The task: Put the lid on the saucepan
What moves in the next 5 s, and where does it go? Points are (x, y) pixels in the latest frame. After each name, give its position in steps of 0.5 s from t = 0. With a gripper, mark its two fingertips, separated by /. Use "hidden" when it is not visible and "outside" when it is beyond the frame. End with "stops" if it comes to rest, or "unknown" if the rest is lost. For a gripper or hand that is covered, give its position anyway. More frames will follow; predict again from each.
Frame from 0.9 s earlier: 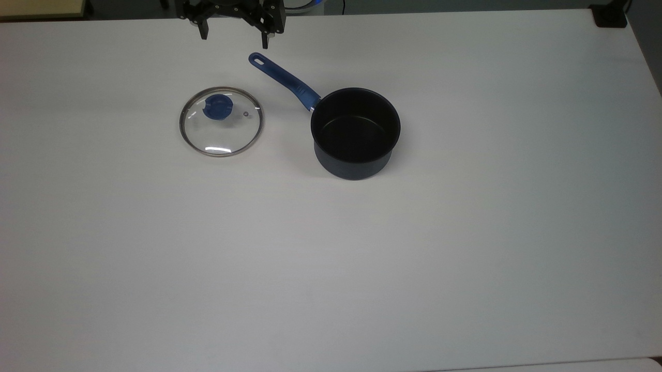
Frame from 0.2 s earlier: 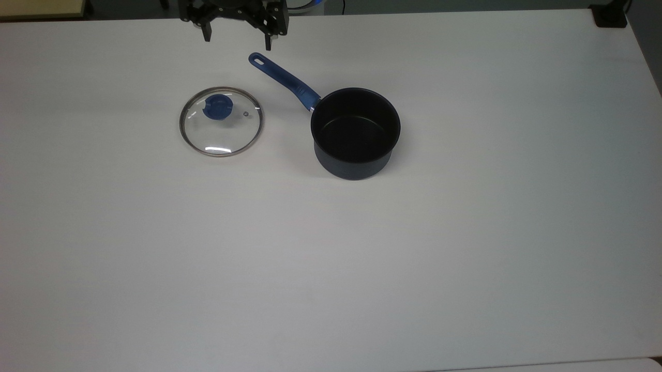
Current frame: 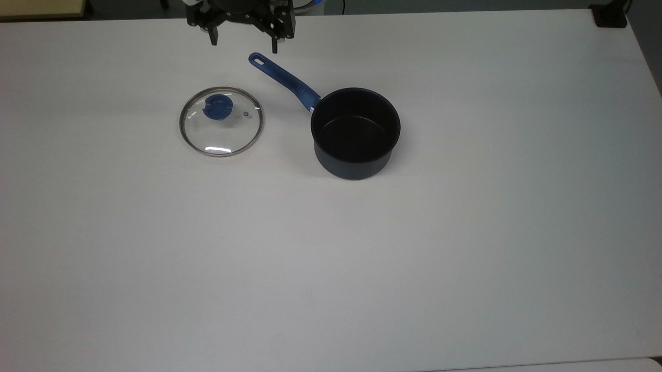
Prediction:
glass lid with blue knob: (221, 121) (221, 121) (221, 121) (221, 121) (221, 121) (221, 121) (221, 120) (220, 116) (211, 105) (201, 102) (263, 109)
robot gripper: (214, 44)/(275, 53) (201, 50)/(260, 60) (184, 69)/(238, 77) (180, 88)/(230, 93) (190, 107)/(238, 111) (195, 116)/(239, 119) (203, 116)/(234, 118) (202, 112)/(233, 114) (191, 100)/(224, 103) (179, 95)/(216, 99) (241, 102)/(278, 104)

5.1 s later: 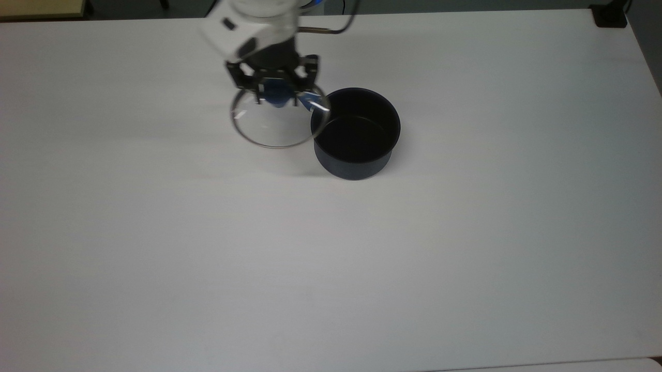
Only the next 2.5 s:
glass lid with blue knob: (280, 111) (329, 121) (340, 123) (354, 124) stops
robot gripper: (259, 103)/(296, 105) (311, 112)/(347, 114) (323, 115)/(358, 116) (339, 117)/(373, 118) (340, 119)/(374, 120) (324, 114)/(372, 115)

